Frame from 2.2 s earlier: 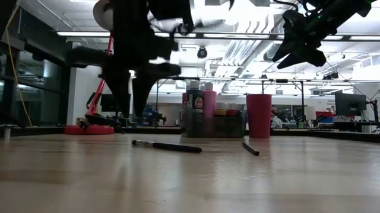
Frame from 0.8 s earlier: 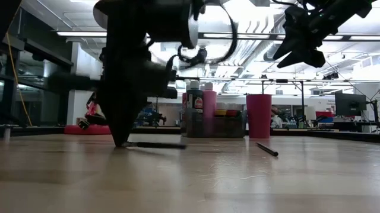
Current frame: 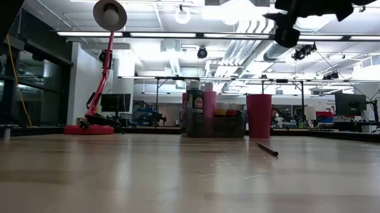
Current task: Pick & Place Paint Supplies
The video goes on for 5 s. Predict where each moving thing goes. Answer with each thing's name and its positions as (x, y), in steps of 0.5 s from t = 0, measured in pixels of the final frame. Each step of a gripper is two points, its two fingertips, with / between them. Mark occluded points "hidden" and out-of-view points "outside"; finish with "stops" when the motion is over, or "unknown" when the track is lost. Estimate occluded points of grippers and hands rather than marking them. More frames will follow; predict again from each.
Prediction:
thick black paintbrush: hidden hidden hidden hidden hidden hidden hidden hidden (232, 17) (255, 66) (260, 84)
robot's left gripper: outside outside outside outside outside outside outside outside outside (195, 11)/(192, 14) (210, 46)/(211, 47)
robot's right gripper: (262, 1)/(259, 16) outside outside outside outside outside outside outside (223, 15)/(223, 16) (248, 54)/(248, 55) (251, 72)/(252, 72)

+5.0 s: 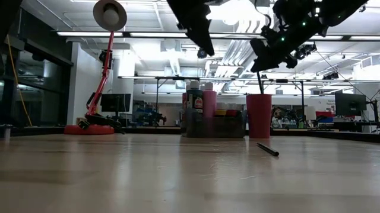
thin black paintbrush: (268, 149) (268, 149) (268, 149) (268, 149) (268, 149) (268, 149) (268, 149) (268, 149) (271, 148) (274, 147) (259, 134)
robot's left gripper: (210, 46)/(211, 47) (206, 46)/(208, 46) (172, 29)/(173, 27) (122, 29)/(120, 25) (95, 27)/(89, 23) (90, 26)/(81, 21) (89, 29)/(80, 25) (88, 33)/(79, 29) (88, 35)/(79, 31) stops
robot's right gripper: (251, 72)/(252, 72) (249, 74)/(255, 76) (254, 52)/(261, 61) outside/(249, 12) outside (231, 15)/(237, 21) (249, 101)/(260, 103) (246, 131)/(266, 131) (247, 145)/(265, 144) (252, 146)/(253, 145) (244, 130)/(244, 130)

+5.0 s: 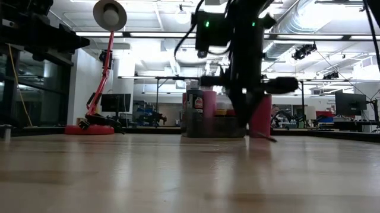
thin black paintbrush: (259, 134) (249, 75) (255, 71) (257, 70) (256, 76) (257, 77) (258, 91) (259, 111) stops
robot's right gripper: (244, 130)/(244, 130) (246, 63)/(246, 63) (252, 48)/(252, 48) (253, 56)/(253, 56) (251, 61)/(251, 61) (252, 62)/(252, 62) (251, 63)/(251, 63) (249, 62)/(255, 61) (255, 40)/(256, 41) (272, 53)/(272, 61) (294, 60)/(292, 70)

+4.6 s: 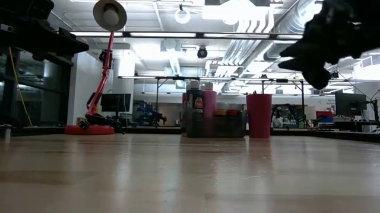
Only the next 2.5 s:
robot's right gripper: (278, 56)/(277, 65) (297, 62)/(295, 72) (301, 54)/(298, 63) stops

